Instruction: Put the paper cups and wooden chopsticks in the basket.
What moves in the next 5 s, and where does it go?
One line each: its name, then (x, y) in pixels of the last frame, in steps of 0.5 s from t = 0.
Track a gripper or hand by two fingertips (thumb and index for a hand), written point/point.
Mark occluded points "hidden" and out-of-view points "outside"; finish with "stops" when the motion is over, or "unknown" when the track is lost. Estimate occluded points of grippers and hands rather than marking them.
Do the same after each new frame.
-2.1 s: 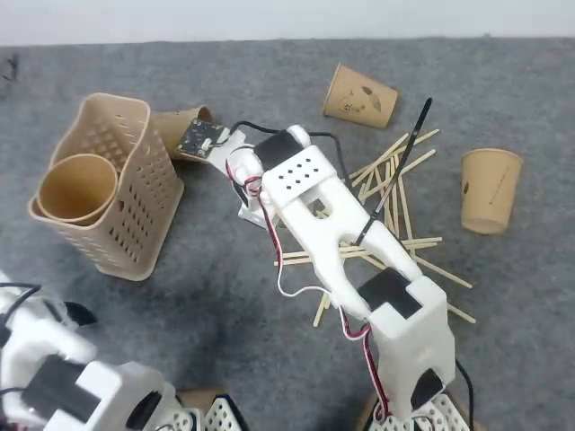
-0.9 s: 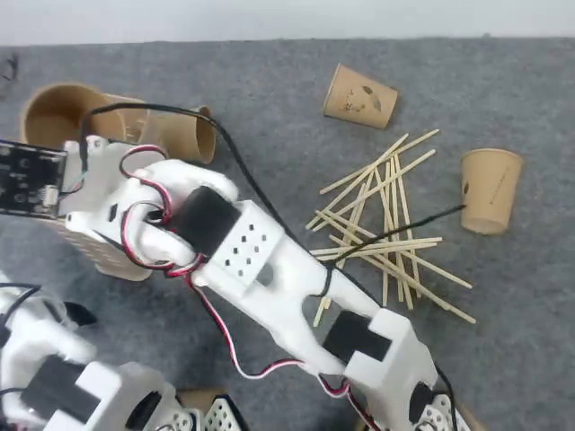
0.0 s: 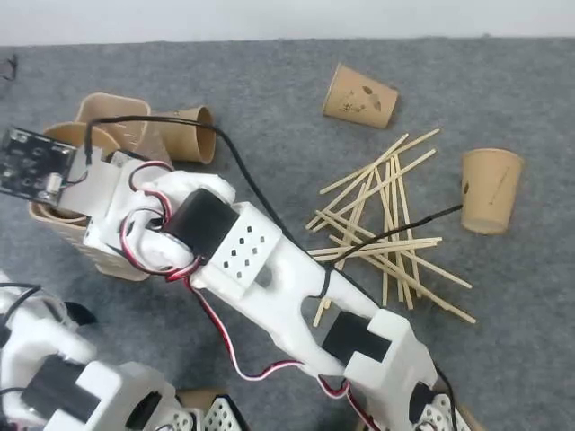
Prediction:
brown paper cup: (83, 167) (76, 188) stops
brown paper cup: (359, 97) (359, 97) (359, 97) (359, 97) (359, 97) (354, 113) (349, 129) (349, 140) (358, 139) (367, 130) (368, 123)
right gripper: (97, 187)/(119, 158) (125, 153)/(146, 126) (420, 72)/(446, 68) (407, 92)/(431, 89) (379, 109)/(409, 97) (363, 117)/(392, 102) (346, 126)/(376, 107) (334, 138)/(367, 114) (341, 147)/(376, 122) (365, 144)/(392, 123) (377, 143)/(395, 129)
hand on the right: outside outside outside (426, 425)/(458, 393) (395, 418)/(428, 392) outside outside outside outside outside outside

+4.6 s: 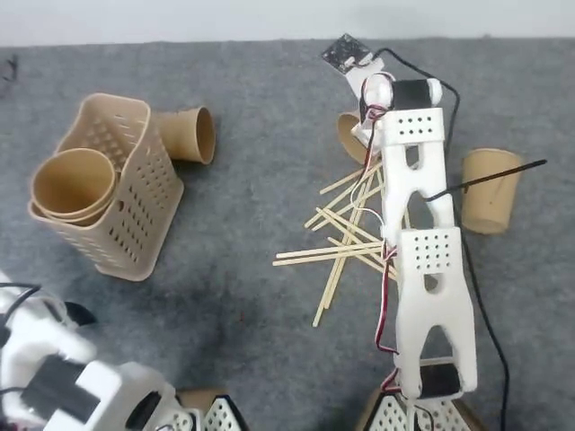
brown paper cup: (369, 128) (367, 121) (375, 121) (376, 110) (303, 142) (184, 205) (104, 202) (85, 180) (81, 171) (76, 167) (74, 172)
right gripper: (370, 143)/(395, 123) (379, 143)/(395, 131) (392, 131)/(402, 123) (397, 105)/(405, 100) (328, 127)/(336, 121) (217, 181)/(224, 171) (137, 183)/(144, 173) (116, 169)/(122, 160) (102, 145)/(122, 91) (67, 128)/(87, 78) (47, 101)/(62, 62)

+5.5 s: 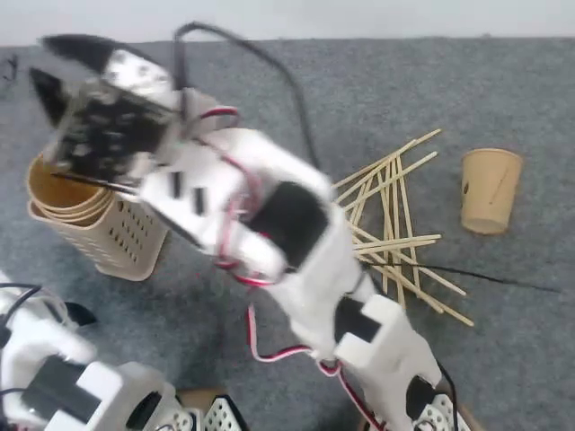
beige perforated basket: (111, 186) (111, 186) (111, 186) (115, 180) (118, 176) (118, 176) (122, 173) (180, 161) (237, 148) (261, 137) (261, 127)
brown paper cup: (76, 188) (76, 188) (76, 188) (82, 180) (85, 176) (82, 178) (88, 175) (147, 164) (206, 153) (230, 136) (230, 117)
brown paper cup: (73, 179) (73, 179) (73, 179) (78, 173) (82, 169) (78, 171) (84, 169) (144, 159) (204, 149) (228, 132) (228, 112)
nested brown paper cups: (79, 192) (79, 192) (79, 192) (85, 186) (88, 182) (85, 183) (91, 181) (149, 169) (208, 157) (231, 141) (231, 122)
left gripper: (96, 321)/(92, 322) (69, 272)/(64, 277) (63, 214)/(54, 222) (68, 190)/(50, 206) (74, 178)/(50, 203) (88, 184)/(62, 207) (75, 187)/(66, 196) (133, 175)/(123, 183) (190, 164)/(180, 170) (191, 137)/(178, 146) (155, 101)/(136, 113)
right gripper: (31, 69)/(42, 40) (289, 71)/(313, 57) (444, 148)/(471, 145) (420, 206)/(444, 203) (401, 252)/(424, 250) (402, 257)/(425, 253) stops

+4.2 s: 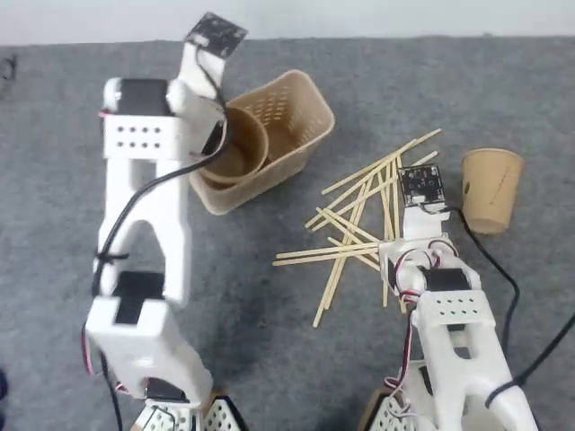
beige perforated basket: (261, 143) (261, 133) (261, 124) (262, 116) stops
brown paper cup: (230, 148) (230, 129) (230, 109) (231, 94) (235, 97) stops
brown paper cup: (228, 145) (228, 124) (228, 104) (229, 88) (234, 92) stops
brown paper cup: hidden hidden hidden (177, 107) (177, 107) (177, 107) (177, 107) (177, 107) (177, 107) (177, 107) (162, 117)
nested brown paper cups: (231, 153) (231, 134) (232, 115) (233, 100) stops
left gripper: (213, 159)/(203, 165) (177, 123)/(161, 132) (141, 87)/(120, 100) (128, 59)/(99, 74) (193, 62)/(149, 79) (194, 79)/(155, 94) (190, 84)/(151, 98) (167, 74)/(130, 91) (202, 72)/(166, 92) (198, 99)/(172, 108) (186, 101)/(150, 115)
right gripper: (402, 257)/(425, 253) (399, 257)/(423, 253) (397, 257)/(420, 253) (395, 258)/(418, 253) (392, 259)/(415, 253) stops
hand on the left: outside outside outside outside (127, 426)/(105, 408) (136, 426)/(116, 402) (45, 428)/(38, 414) (62, 423)/(23, 405) (155, 417)/(127, 388) (137, 428)/(137, 409) (47, 429)/(25, 425)

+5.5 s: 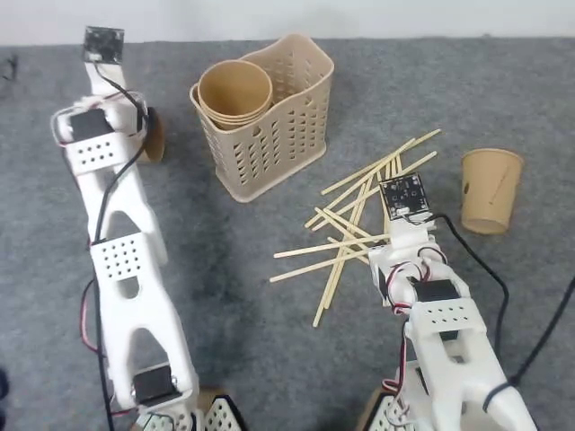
brown paper cup: (132, 133) (123, 142) (104, 141) (54, 162) (51, 143) (70, 96) (155, 40) (221, 38) (231, 72) (235, 87) (230, 95)
left gripper: (154, 122)/(124, 131) (138, 135)/(111, 135) (102, 137)/(92, 136) (43, 159)/(34, 160) (41, 145)/(32, 147) (58, 97)/(48, 100) (127, 46)/(117, 49) (198, 42)/(188, 48) (211, 71)/(192, 80) (221, 94)/(197, 105) (217, 110)/(203, 118)

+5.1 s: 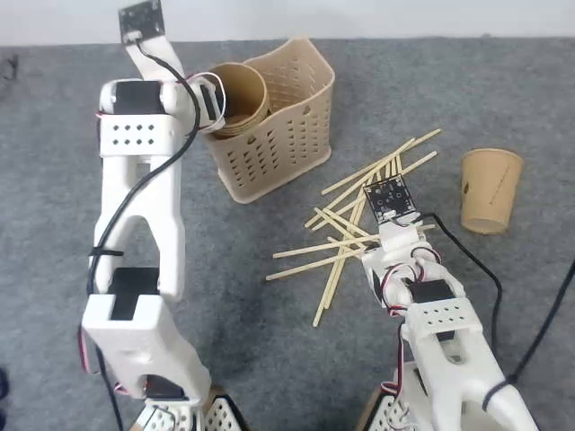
beige perforated basket: (267, 121) (226, 126) (162, 149) (155, 151) stops
brown paper cup: (233, 106) (186, 118) (119, 136) (111, 138) stops
brown paper cup: (231, 101) (184, 114) (116, 131) (108, 134) stops
brown paper cup: (229, 97) (181, 110) (113, 126) (105, 129) stops
nested brown paper cups: (234, 111) (189, 123) (121, 141) (114, 144) stops
wooden chopstick: (355, 242) (355, 242) (355, 242) (355, 242) (355, 242) (355, 242) (355, 242) (354, 244) (352, 242) (348, 234) (345, 230)
wooden chopstick: (345, 256) (345, 256) (345, 256) (345, 256) (345, 256) (345, 256) (345, 256) (345, 256) (344, 252) (348, 243) (353, 237)
left gripper: (216, 113)/(204, 120) (168, 123)/(157, 129) (104, 141)/(93, 148) (79, 80)/(56, 98) (199, 116)/(175, 121) (343, 218)/(320, 201) (352, 265)/(333, 236) (356, 273)/(341, 237) (352, 255)/(344, 235) (350, 238)/(346, 229) (317, 164)/(313, 158)
right gripper: (385, 260)/(406, 253) (385, 260)/(406, 253) (385, 260)/(406, 253) (388, 258)/(409, 253) (424, 239)/(442, 239) (457, 219)/(474, 224) (456, 218)/(473, 223) (455, 220)/(471, 224) (452, 219)/(469, 224) stops

